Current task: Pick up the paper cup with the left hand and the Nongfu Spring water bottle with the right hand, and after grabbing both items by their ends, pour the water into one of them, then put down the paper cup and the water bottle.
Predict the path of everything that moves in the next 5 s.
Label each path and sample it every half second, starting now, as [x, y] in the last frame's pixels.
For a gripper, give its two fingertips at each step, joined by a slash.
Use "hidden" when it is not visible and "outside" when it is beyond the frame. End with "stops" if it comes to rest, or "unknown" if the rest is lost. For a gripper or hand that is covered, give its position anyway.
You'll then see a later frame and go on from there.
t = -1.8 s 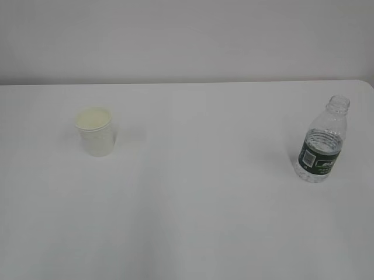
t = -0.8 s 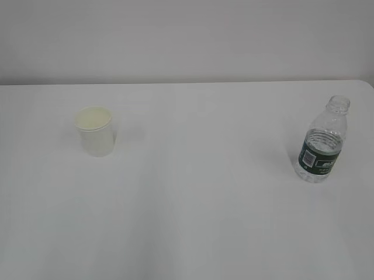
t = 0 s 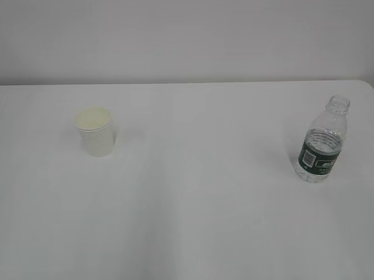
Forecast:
robot's left gripper: outside outside outside outside outside/[28, 54] [10, 52]/[35, 53] [6, 88]/[31, 90] [27, 114]/[50, 116] [38, 141]/[60, 144] [44, 151]/[65, 154] [52, 162]/[72, 166]
robot's right gripper: outside outside outside outside outside [368, 77]/outside [368, 111]/outside [351, 137]/outside [330, 158]/[364, 155] [315, 170]/[350, 165] [306, 162]/[342, 157]

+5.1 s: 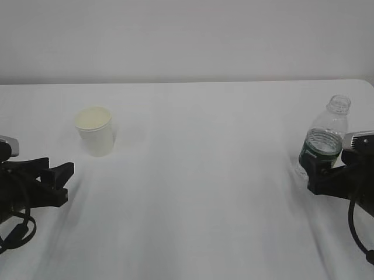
clear water bottle with green label: [322, 142] [322, 142] [322, 142] [325, 141] [328, 139] [331, 135] [345, 126] [353, 126] stops
robot's left gripper: [52, 162]/[72, 166] [53, 162]/[72, 166] [53, 162]/[72, 166] [53, 162]/[72, 166] [53, 162]/[72, 166] [53, 162]/[72, 166] [58, 163]/[76, 168] [57, 163]/[82, 170] [62, 142]/[94, 149] [76, 141]/[106, 148] [85, 140]/[114, 146]
robot's right gripper: [304, 160]/[340, 155] [297, 157]/[332, 153] [296, 150]/[329, 147] [298, 147]/[327, 144] [302, 147]/[323, 145] [304, 148]/[325, 144] [319, 135]/[342, 129] [325, 132]/[350, 125] [321, 133]/[345, 126] stops

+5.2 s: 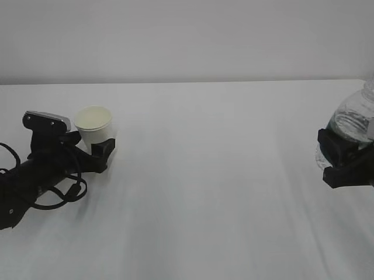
white paper cup: [95, 132] [95, 132] [97, 131] [97, 131] [98, 130] [100, 131] [109, 134] [122, 132] [136, 139] [170, 161] [204, 183]
clear water bottle with green label: [351, 127] [351, 127] [351, 127] [351, 127] [351, 127] [351, 127] [351, 127] [349, 128] [346, 128] [350, 129] [365, 132]
robot's left gripper: [87, 135]/[115, 141] [92, 130]/[120, 136] [96, 130]/[123, 136] [99, 126]/[122, 131] [100, 126]/[121, 131] [101, 126]/[120, 130] [112, 129]/[130, 136] [132, 127]/[148, 135] [152, 133]/[163, 145] [190, 158]/[200, 176] [222, 177]/[232, 200]
robot's right gripper: [321, 134]/[345, 126] [321, 134]/[345, 126] [321, 134]/[345, 126] [321, 134]/[345, 126] [321, 134]/[345, 126] [321, 134]/[345, 126] [321, 134]/[345, 126] [319, 134]/[343, 126] [315, 135]/[339, 127] [313, 134]/[337, 124] [336, 142]/[362, 132]

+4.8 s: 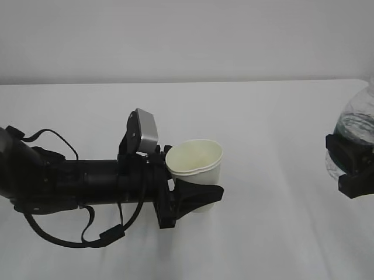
white paper cup: [195, 176] [218, 192] [237, 174] [249, 187] [260, 187] [280, 178] [295, 184] [295, 178] stops
clear water bottle with green label: [361, 129] [371, 135] [372, 128] [372, 114] [371, 108] [369, 106] [368, 113] [366, 120] [365, 126] [365, 129] [364, 132]
robot's left gripper: [212, 170]/[222, 191] [235, 189]/[245, 214] [253, 170]/[265, 193] [263, 183]/[274, 209] [265, 184]/[277, 211] [299, 172]/[312, 201] [310, 179]/[324, 210] [310, 172]/[326, 201] [309, 173]/[325, 201] [308, 177]/[323, 205] [310, 176]/[325, 205]
robot's right gripper: [328, 139]/[353, 129] [352, 139]/outside [363, 135]/outside [364, 130]/outside [364, 133]/outside [364, 135]/outside [364, 138]/outside [363, 139]/outside [362, 141]/[372, 111] [363, 142]/[370, 112] [363, 143]/[369, 113]

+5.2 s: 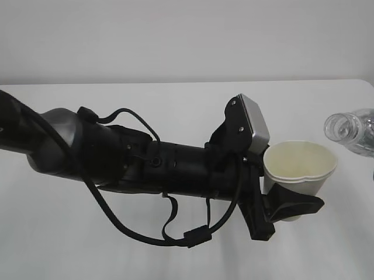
white paper cup: [296, 180] [297, 182] [303, 187] stops
clear water bottle with green label: [364, 132] [364, 127] [363, 125] [363, 128] [363, 127] [363, 124] stops
robot's left gripper: [310, 176]/[325, 205] [312, 178]/[326, 208] [320, 183]/[333, 215] stops
robot's right gripper: [363, 143]/[369, 113] [364, 137]/[369, 107] [365, 131]/[369, 100] [365, 132]/[366, 101] [365, 132]/[365, 102] [366, 123]/[364, 93] [366, 119]/[364, 89] stops

